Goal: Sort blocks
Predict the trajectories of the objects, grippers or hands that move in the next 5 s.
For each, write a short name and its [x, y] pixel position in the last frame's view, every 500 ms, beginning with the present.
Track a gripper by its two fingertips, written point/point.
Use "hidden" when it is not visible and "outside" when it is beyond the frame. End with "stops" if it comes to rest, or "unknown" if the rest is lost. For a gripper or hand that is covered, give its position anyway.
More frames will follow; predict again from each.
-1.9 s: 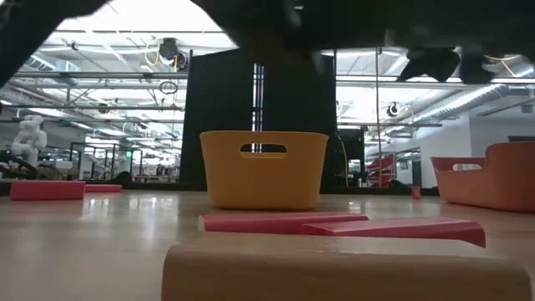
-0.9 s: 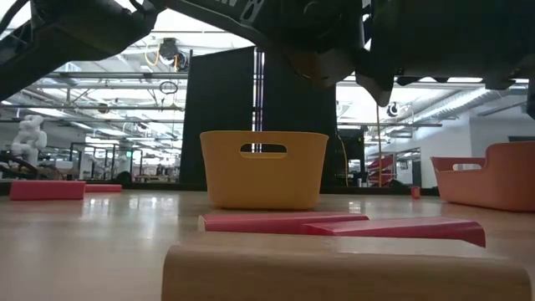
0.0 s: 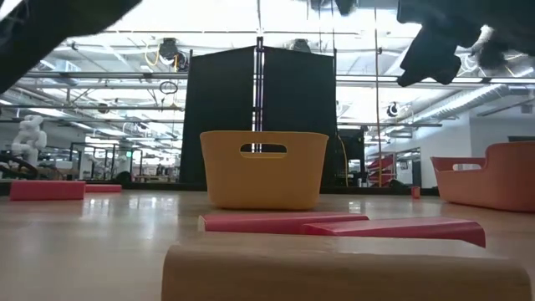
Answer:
brown wooden block: [345, 276] [345, 276] [345, 276] [345, 276] [345, 276] [345, 276] [351, 226] hidden hidden hidden hidden
robot's left gripper: outside [351, 84]/[339, 78] [360, 57]/[360, 12] [307, 197]/[294, 215] [291, 239]/[271, 286] [300, 283]/outside [304, 228]/[297, 240] outside outside outside outside
robot's right gripper: [402, 70]/[400, 85] [411, 79]/[410, 93] [414, 82]/[411, 95] [415, 84]/[411, 95] [415, 84]/[411, 96] [416, 84]/[412, 96] [418, 85]/[413, 97] [423, 84]/[418, 97] [422, 80]/[419, 95] [418, 77]/[419, 94] [417, 77]/[419, 94]

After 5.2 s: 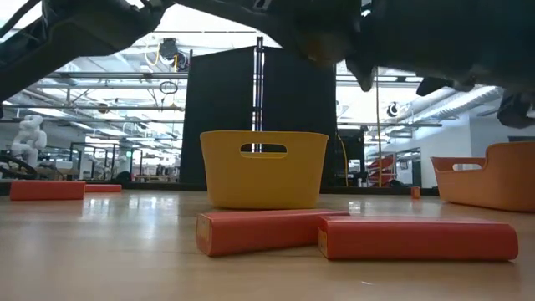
robot's left gripper: outside [506, 14]/outside outside [248, 8]/outside [234, 74]/[231, 64] [237, 113]/[234, 110] [245, 176]/[243, 174] [261, 183]/[256, 184] [264, 193]/[258, 195] [259, 195]/[252, 196] [258, 194]/[255, 195]
robot's right gripper: [419, 78]/[419, 95] [407, 84]/[406, 95] [396, 86]/[396, 94] [378, 69]/[378, 77] [368, 63]/[370, 71] [331, 93]/[334, 96] [331, 104]/[334, 108] [336, 109]/[340, 113] [335, 107]/[338, 112] stops

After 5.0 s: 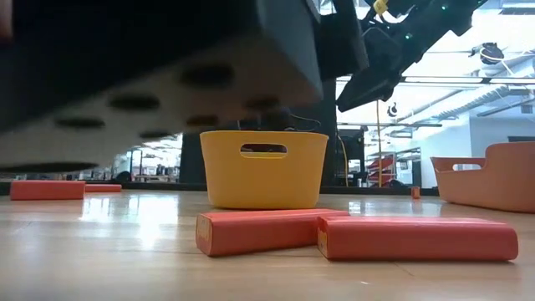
brown wooden block: hidden hidden [267, 82] [252, 34] hidden hidden hidden hidden hidden hidden hidden
robot's left gripper: [258, 194]/[255, 195] [264, 163]/[261, 162] [256, 100]/[250, 95] [240, 58]/[229, 50] outside outside outside outside outside outside [310, 119]/[297, 108]
robot's right gripper: [336, 105]/[338, 110] [338, 104]/[340, 109] [338, 96]/[342, 104] [357, 92]/[360, 103] [377, 89]/[380, 101] [440, 116]/[443, 128] [426, 116]/[433, 127] [421, 116]/[427, 126] [409, 109]/[414, 120] [410, 102]/[411, 115] [391, 101]/[392, 111]

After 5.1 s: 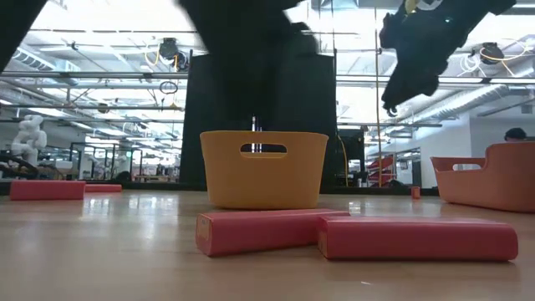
red block: [272, 232] [272, 232] [272, 232] [272, 232] [272, 232] [272, 232] [272, 232] [272, 232] [272, 232] [272, 232] [289, 208]
robot's left gripper: [260, 129]/[240, 123] [301, 124]/[304, 118] [282, 184]/[293, 190] [300, 182]/[324, 187] [235, 185]/[238, 196] [243, 137]/[248, 151] [256, 147]/[274, 162] [264, 187]/[294, 190] [263, 216]/[296, 233] [264, 237]/[287, 251] [281, 213]/[291, 219]
robot's right gripper: [383, 101]/[385, 109] [377, 91]/[378, 99] [389, 89]/[387, 99] [393, 92]/[388, 100] [396, 94]/[390, 102] [395, 94]/[389, 101] [390, 90]/[385, 98] [386, 86]/[380, 94] [386, 86]/[381, 95] [386, 86]/[382, 95] [391, 91]/[386, 99]

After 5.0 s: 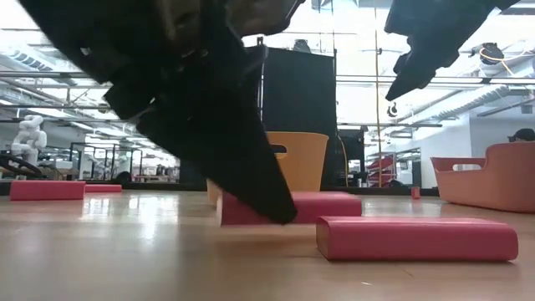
red block: [289, 208] [380, 123] [419, 118] [459, 113] [487, 113] hidden hidden hidden hidden hidden hidden
robot's left gripper: [281, 213]/[291, 219] [375, 125]/[388, 126] [439, 77]/[451, 71] [454, 72]/[464, 65] [486, 118]/[496, 114] [486, 108]/[502, 101] [484, 104]/[512, 92] [460, 87]/[486, 85] [348, 92]/[352, 85] [246, 60]/[252, 54] [126, 109]/[127, 105]
robot's right gripper: [391, 91]/[386, 99] [397, 73]/[392, 82] [408, 12]/[404, 28] outside/[416, 6] outside/[415, 5] outside/[415, 4] outside/[416, 7] outside/[418, 4] outside/[418, 4] [421, 6]/[417, 23] [407, 62]/[403, 77]

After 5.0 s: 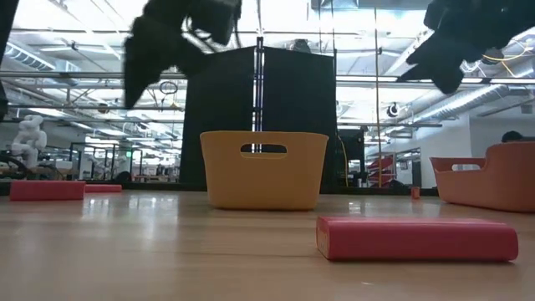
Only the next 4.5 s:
red block: [48, 191] [48, 191] [48, 191] [115, 155] [199, 110] [283, 65] [393, 71] [471, 77] [476, 90] [472, 111]
robot's left gripper: [126, 109]/[127, 105] [69, 157]/[64, 160] [50, 189]/[42, 196] [51, 200]/[48, 201] [101, 163]/[101, 162] [290, 66]/[291, 64] [395, 74]/[397, 71] [480, 77]/[484, 74] [466, 87]/[469, 84] [476, 108]/[480, 105]
robot's right gripper: [407, 62]/[403, 77] [388, 69]/[385, 85] [387, 69]/[385, 85] [387, 69]/[385, 85] [387, 48]/[384, 64] outside outside outside outside outside

